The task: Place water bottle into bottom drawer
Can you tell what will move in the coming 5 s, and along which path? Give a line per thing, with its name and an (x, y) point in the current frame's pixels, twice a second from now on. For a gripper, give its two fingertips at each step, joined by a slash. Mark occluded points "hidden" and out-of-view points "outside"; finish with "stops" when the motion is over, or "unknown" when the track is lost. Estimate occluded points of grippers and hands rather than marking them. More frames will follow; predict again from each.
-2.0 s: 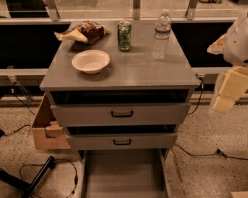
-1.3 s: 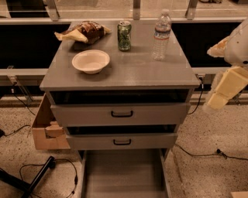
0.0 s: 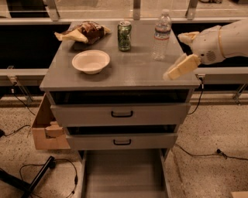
robot gripper with cream fingers: (165, 77)/(179, 37) (163, 76)/(182, 39) (162, 75)/(182, 40) (168, 63)/(191, 31) (175, 48)/(200, 18) (171, 41)/(197, 15) (166, 40)/(189, 18) (163, 39)/(185, 18) (160, 38)/(181, 19) (157, 36)/(173, 22) (156, 33)/(165, 26)

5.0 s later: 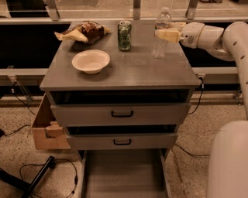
clear plastic water bottle: (162, 34) (164, 32) (174, 24) (187, 14) (189, 29) (189, 61) (199, 104) (202, 107) (194, 119) (180, 137) (166, 155)
robot gripper with cream fingers: (156, 33)/(165, 26) (158, 32)/(167, 23) (167, 23)/(176, 12) (179, 14)/(189, 2) (179, 31)/(192, 16) (178, 64)/(193, 47) (188, 108)/(203, 92) (191, 110)/(207, 95) (184, 123)/(198, 108) (173, 141)/(184, 126) (160, 159)/(170, 143)

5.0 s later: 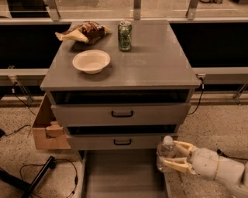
clear plastic water bottle: (166, 155) (158, 160) (153, 159) (140, 160) (127, 161) (118, 163) (117, 164) (113, 167) (109, 169) (107, 173) (104, 178)
robot gripper with cream fingers: (160, 159)/(170, 143) (153, 164)/(162, 148) (148, 162)/(157, 147) (136, 163)/(143, 149) (124, 164)/(130, 152) (115, 165)/(120, 154) (113, 167)/(119, 156) (109, 169)/(114, 158) (106, 173)/(109, 161) (103, 177)/(107, 165) (101, 181)/(104, 169)

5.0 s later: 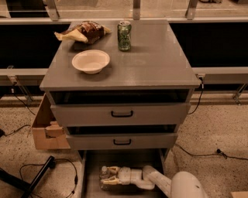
robot gripper with cream fingers: (101, 181)/(104, 169) (100, 183)/(103, 170) (100, 183)/(102, 171) (100, 183)/(102, 171) (101, 188)/(105, 166) (103, 193)/(108, 162) (105, 195)/(109, 161) (117, 192)/(122, 157) (126, 187)/(135, 154) (133, 181)/(149, 149) (137, 179)/(157, 148)

